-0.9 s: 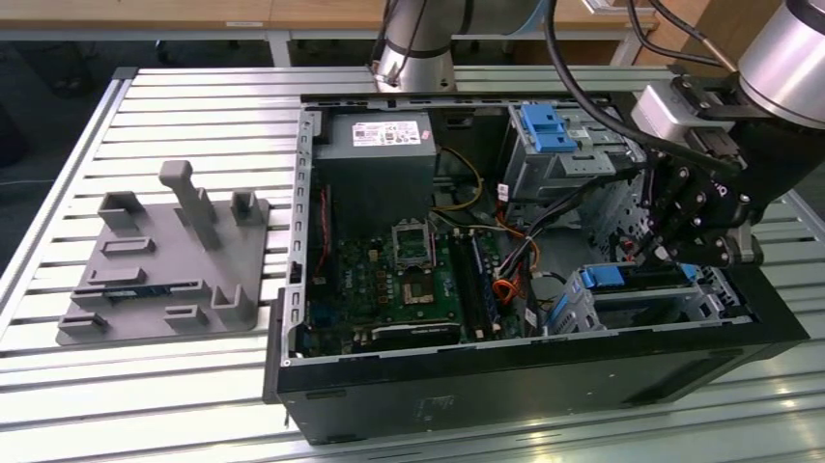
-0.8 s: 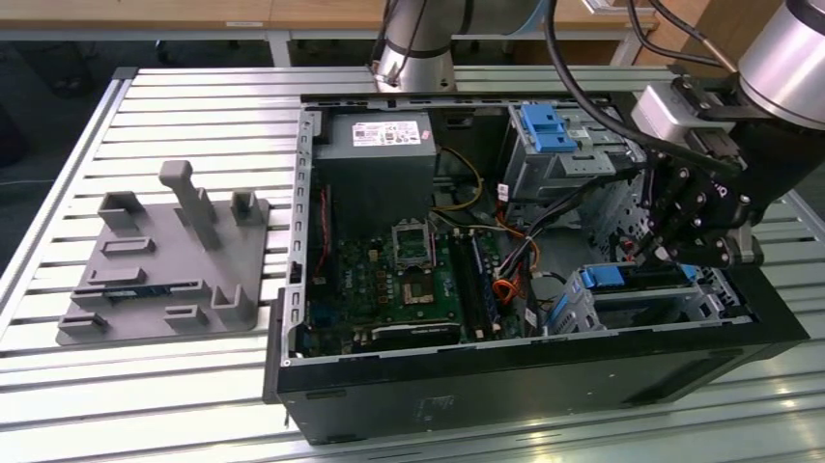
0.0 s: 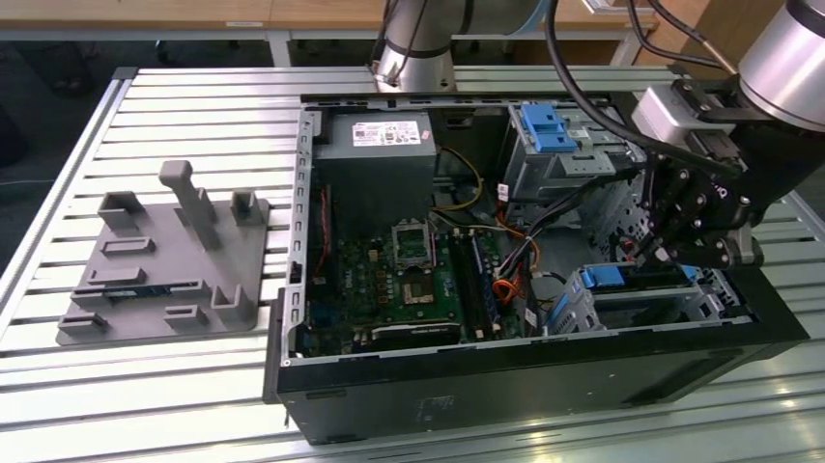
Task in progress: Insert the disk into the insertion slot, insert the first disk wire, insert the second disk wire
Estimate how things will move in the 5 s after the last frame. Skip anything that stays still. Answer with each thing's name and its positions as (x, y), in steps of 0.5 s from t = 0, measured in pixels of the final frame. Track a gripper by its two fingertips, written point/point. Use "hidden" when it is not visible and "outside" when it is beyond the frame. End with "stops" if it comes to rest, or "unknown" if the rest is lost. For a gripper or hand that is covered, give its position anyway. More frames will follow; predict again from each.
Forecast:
gripper: (642, 261)/(644, 265) (642, 262)/(644, 266) (641, 263)/(643, 267) (641, 263)/(643, 267) (641, 264)/(643, 268) (641, 264)/(643, 269) (640, 266)/(642, 270) (640, 268)/(642, 272) (640, 268)/(643, 273) (645, 258)/(651, 269) (655, 244)/(662, 255)

